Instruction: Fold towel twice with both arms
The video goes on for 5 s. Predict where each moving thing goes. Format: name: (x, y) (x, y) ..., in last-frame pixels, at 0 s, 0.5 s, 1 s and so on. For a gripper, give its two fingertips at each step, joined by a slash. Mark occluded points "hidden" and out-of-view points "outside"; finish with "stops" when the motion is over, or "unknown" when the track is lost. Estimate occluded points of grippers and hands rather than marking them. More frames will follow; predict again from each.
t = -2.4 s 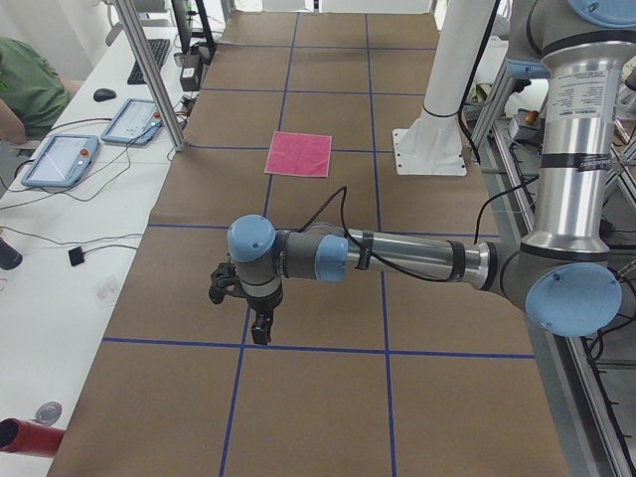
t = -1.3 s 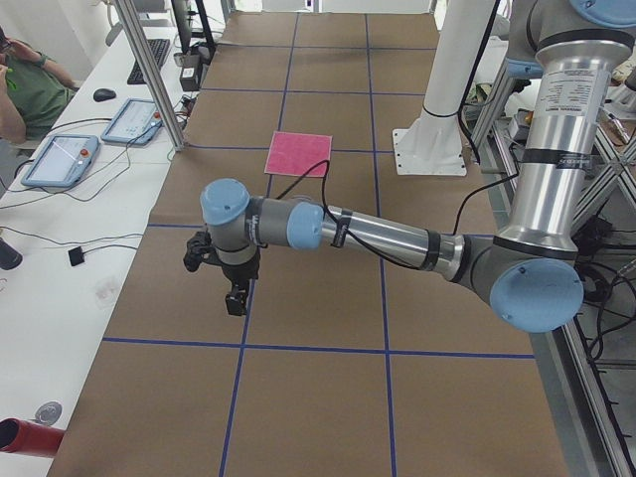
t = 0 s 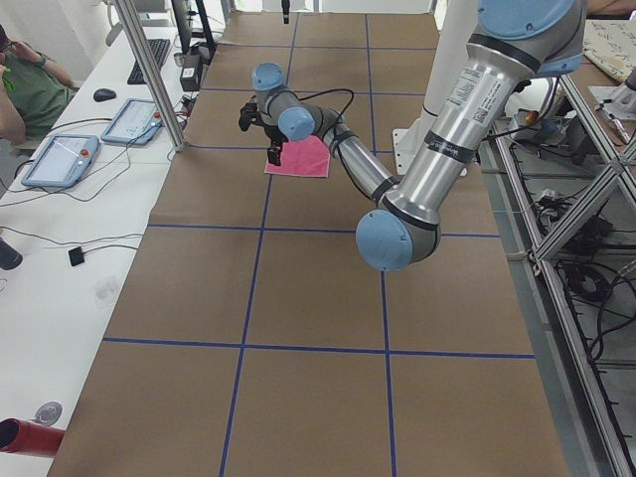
robot's left gripper: (282, 164)/(288, 142) (294, 163)/(293, 141) (300, 173)/(298, 151) (312, 174)/(310, 153) (319, 176)/(317, 155) (323, 177)/(321, 157) (323, 176)/(321, 160) (323, 173)/(322, 162) (322, 167)/(322, 166) stops
robot's right gripper: (289, 26)/(289, 21) (290, 49)/(292, 46) (293, 64)/(297, 62) (294, 66)/(298, 63) (294, 66)/(298, 64) (294, 66)/(298, 64) (294, 66)/(298, 64) (294, 66)/(298, 64) (295, 67)/(299, 65) (300, 79)/(306, 77) (313, 110)/(320, 107)

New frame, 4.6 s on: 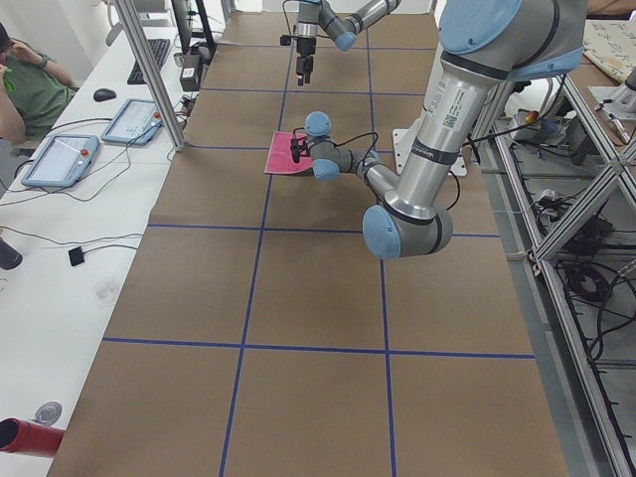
pink and gray towel: (298, 153) (293, 154) (288, 155) stops
robot's left gripper: (322, 165)/(322, 165) (317, 162)/(317, 162) (305, 162)/(305, 162) (301, 157)/(301, 157) (301, 151)/(301, 151) (299, 150)/(299, 150) (293, 159)/(293, 159) (290, 163)/(290, 163) (290, 160)/(290, 160) stops
robot's right gripper: (302, 86)/(308, 83) (314, 112)/(321, 109) (317, 116)/(324, 112) (320, 119)/(327, 116) (322, 123)/(331, 120) (323, 124)/(332, 121) (323, 124)/(332, 121) (323, 124)/(332, 121) (321, 124)/(331, 121) (302, 120)/(316, 119) (298, 128)/(313, 127)

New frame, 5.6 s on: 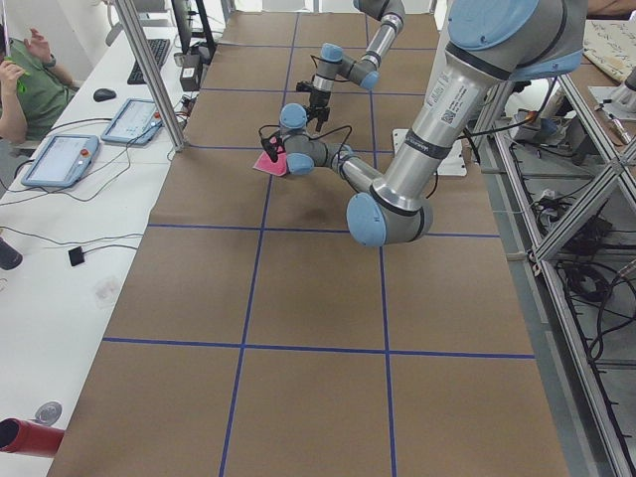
robot's left gripper: (290, 155)/(290, 155) (290, 155)/(290, 155) (290, 155)/(290, 155) (290, 154)/(290, 154) (292, 149)/(292, 149) (299, 143)/(299, 143) (307, 138)/(307, 137) (307, 145)/(307, 145) (298, 150)/(298, 150) (289, 151)/(289, 151) (287, 152)/(287, 152)
robot's right gripper: (305, 133)/(318, 132) (304, 134)/(316, 133) (305, 136)/(312, 135) (308, 136)/(309, 136) (309, 134)/(310, 134) (312, 122)/(312, 122) (315, 115)/(316, 115) (311, 117)/(311, 117) (301, 122)/(302, 122) (297, 124)/(298, 124) (295, 126)/(295, 126)

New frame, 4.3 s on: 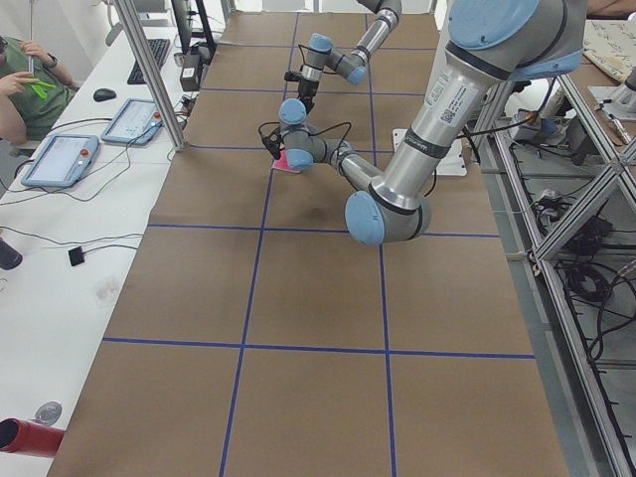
robot's left gripper: (291, 150)/(291, 150) (287, 152)/(287, 152) (287, 152)/(287, 152) (290, 156)/(284, 149) (293, 159)/(279, 142) (281, 152)/(267, 134) (269, 148)/(255, 129) stops
robot's right gripper: (298, 124)/(298, 124) (295, 125)/(296, 125) (294, 126)/(295, 126) (291, 125)/(298, 125) (287, 122)/(299, 121) (286, 121)/(299, 120) (289, 124)/(298, 120) (299, 126)/(307, 121) (307, 129)/(316, 124) (310, 132)/(318, 127) (313, 132)/(314, 131)

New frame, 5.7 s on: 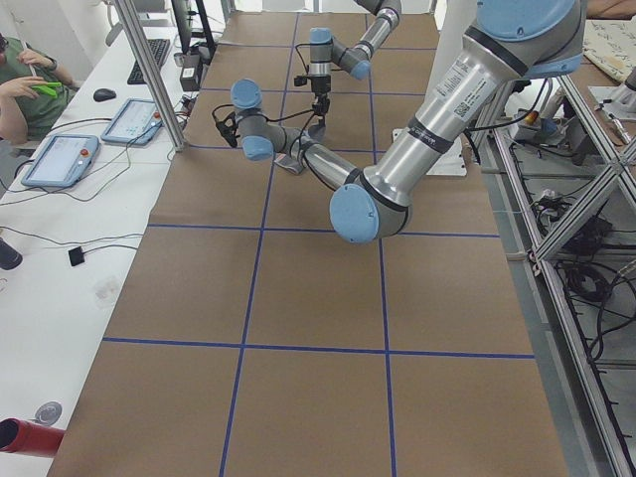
pink and gray towel: (300, 152) (310, 159) (316, 163) stops
robot's left gripper: (260, 146)/(245, 126) (258, 147)/(243, 126) (257, 147)/(242, 127) (256, 148)/(241, 127) (260, 150)/(246, 129) (293, 156)/(280, 136) (326, 170)/(314, 151) (339, 173)/(327, 155) (344, 174)/(333, 157) (346, 172)/(337, 159) (348, 170)/(341, 159)
robot's right gripper: (326, 128)/(326, 128) (340, 147)/(340, 147) (334, 158)/(335, 158) (325, 151)/(330, 146) (305, 126)/(312, 122) (285, 106)/(293, 102) (279, 96)/(285, 92) stops

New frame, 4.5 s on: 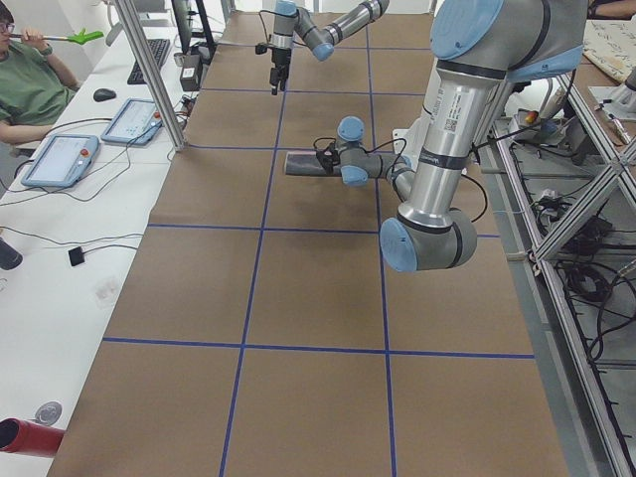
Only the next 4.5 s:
pink and gray towel: (316, 163) (316, 163) (317, 162) (318, 161) (313, 161) (306, 162) (301, 164) (298, 165) stops
robot's left gripper: (345, 172)/(337, 159) (348, 170)/(341, 159) (345, 160)/(345, 160) (346, 145)/(346, 145) (325, 141)/(324, 141) (300, 151)/(300, 151) (295, 162)/(295, 161) (289, 160)/(288, 160) (284, 159)/(283, 158) (281, 157)/(281, 157)

